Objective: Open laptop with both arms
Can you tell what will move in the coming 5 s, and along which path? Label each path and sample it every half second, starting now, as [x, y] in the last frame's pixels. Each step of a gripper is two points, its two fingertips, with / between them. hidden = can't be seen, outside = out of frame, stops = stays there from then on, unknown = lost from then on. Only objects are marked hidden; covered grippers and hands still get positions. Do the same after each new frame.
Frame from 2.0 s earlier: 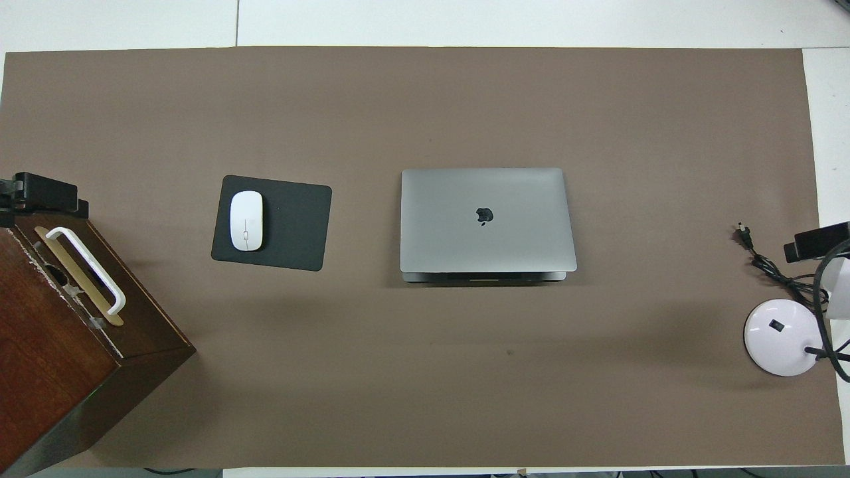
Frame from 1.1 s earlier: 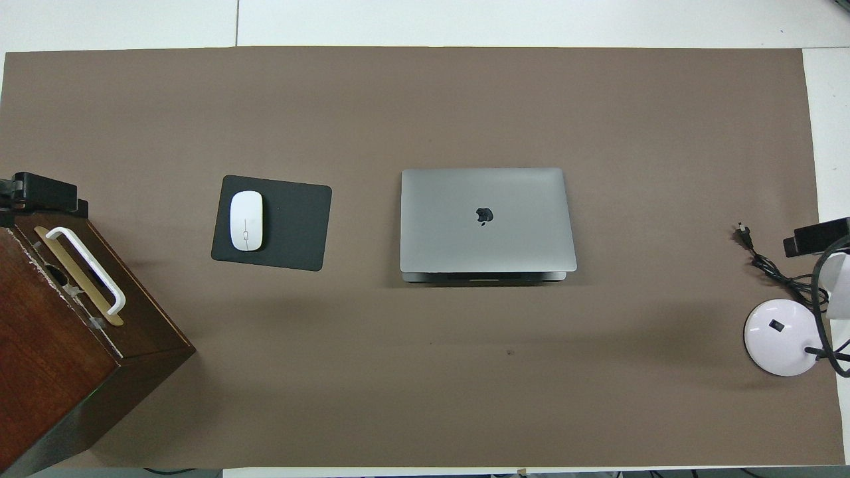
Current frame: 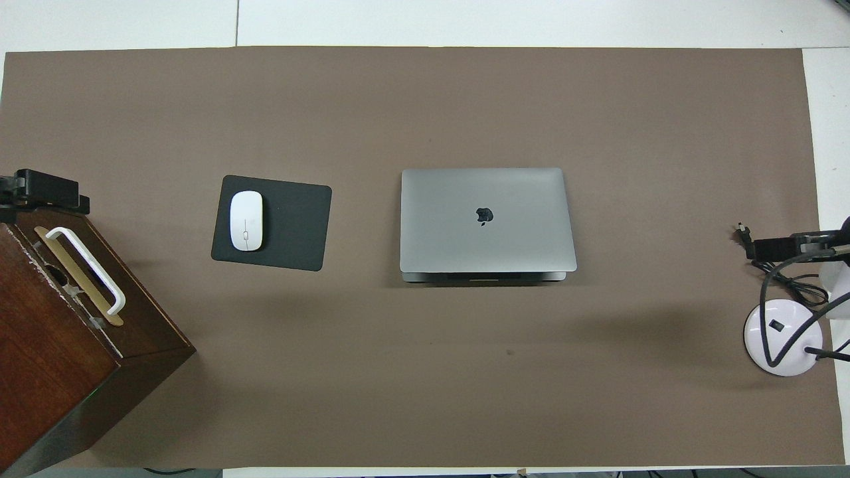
robot's left gripper: [79, 204]/[9, 213] [73, 207]/[45, 213] [86, 198]/[85, 198] [161, 198]/[161, 198] [221, 219]/[221, 219] [289, 245]/[288, 245] [329, 266]/[328, 265] [367, 274]/[366, 274] [380, 280]/[380, 279] [391, 272]/[390, 272] [404, 266]/[403, 266]
robot's right gripper: [816, 243]/[752, 249] [759, 252]/[705, 254] [709, 263]/[659, 257] [645, 275]/[599, 255] [581, 295]/[542, 271] [564, 307]/[526, 285] [560, 314]/[522, 293] [558, 313]/[521, 292] [554, 305]/[518, 284] stops

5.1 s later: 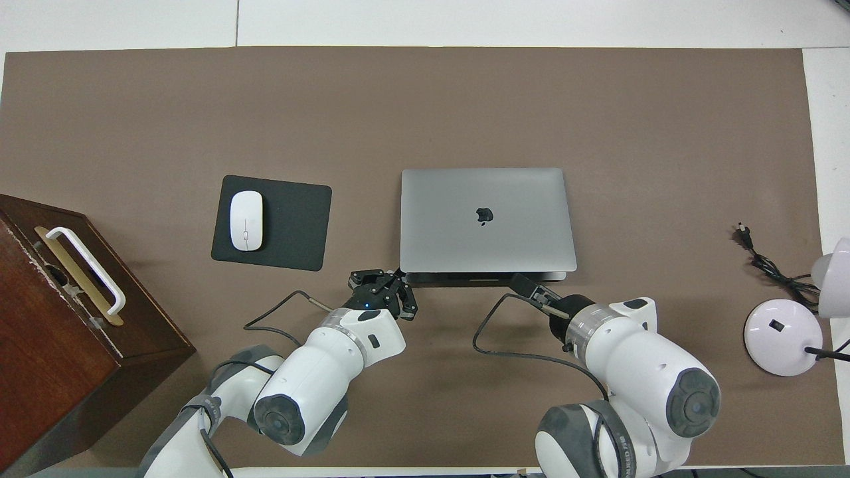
robot's right gripper: [551, 300]/[515, 279] [551, 299]/[515, 278] [549, 295]/[513, 273] [545, 290]/[509, 268] [539, 275]/[503, 253] [535, 268]/[499, 245] [531, 257]/[495, 234] [518, 232]/[481, 207] [512, 203]/[476, 177] [506, 187]/[470, 159] [501, 170]/[464, 141]

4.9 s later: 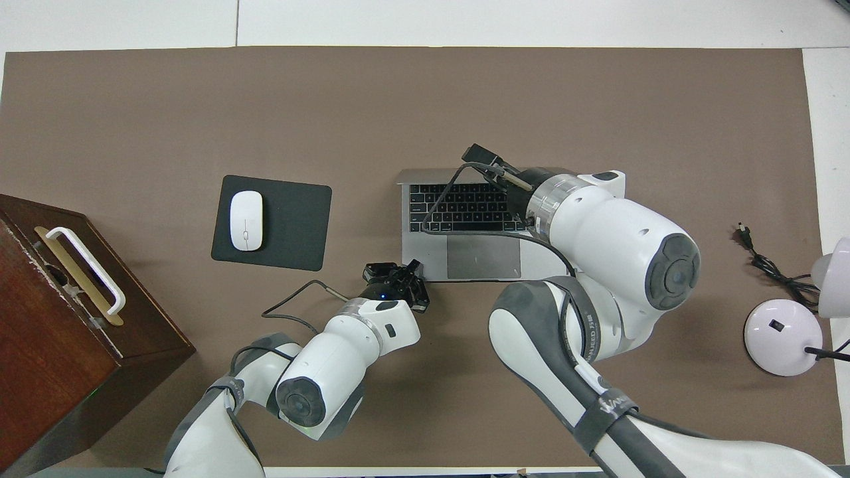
silver laptop: [487, 223] [487, 216] [487, 209] stops
robot's left gripper: [416, 261]/[415, 261] [416, 261]/[415, 260] [416, 261]/[415, 260] [416, 261]/[415, 260] [416, 261]/[415, 260] [417, 259]/[416, 259] [422, 250]/[422, 250] [424, 247]/[424, 247] [391, 243]/[391, 243] [331, 239]/[330, 239] [243, 231]/[242, 231]
robot's right gripper: [502, 176]/[465, 147] [503, 154]/[466, 125] [509, 136]/[471, 105] [511, 127]/[473, 96] [511, 122]/[473, 90] [490, 133]/[450, 98] [499, 166]/[444, 126] [627, 186]/[557, 153] [823, 187]/[738, 187] outside/[810, 163] [849, 172]/[776, 187]

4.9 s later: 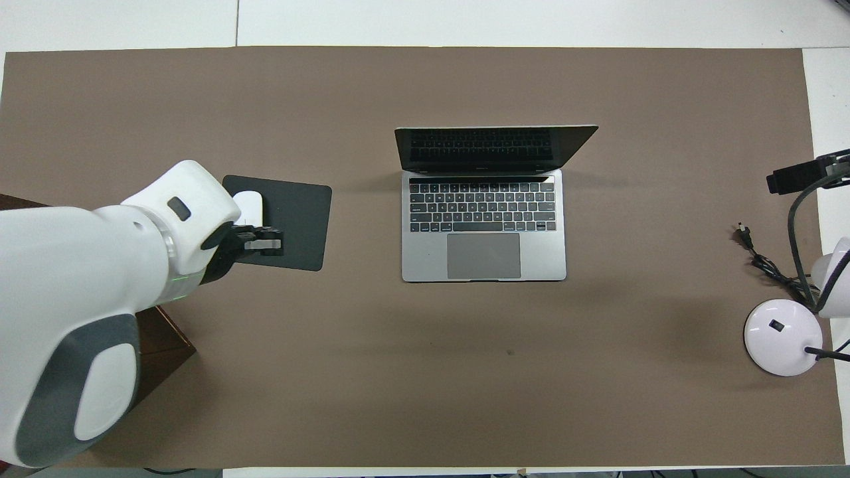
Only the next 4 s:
robot's left gripper: [269, 231]/[268, 231] [163, 234]/[163, 234] [85, 240]/[78, 240] [68, 244]/[4, 239] [55, 237]/outside [40, 221]/outside [60, 228]/outside stops
robot's right gripper: [849, 165]/[775, 181] [836, 183]/[763, 189] [784, 183]/[714, 188] [745, 187]/[675, 192] [763, 184]/[692, 193] [789, 182]/[717, 189] [794, 182]/[722, 191] [810, 182]/[738, 189] [809, 182]/[737, 189]

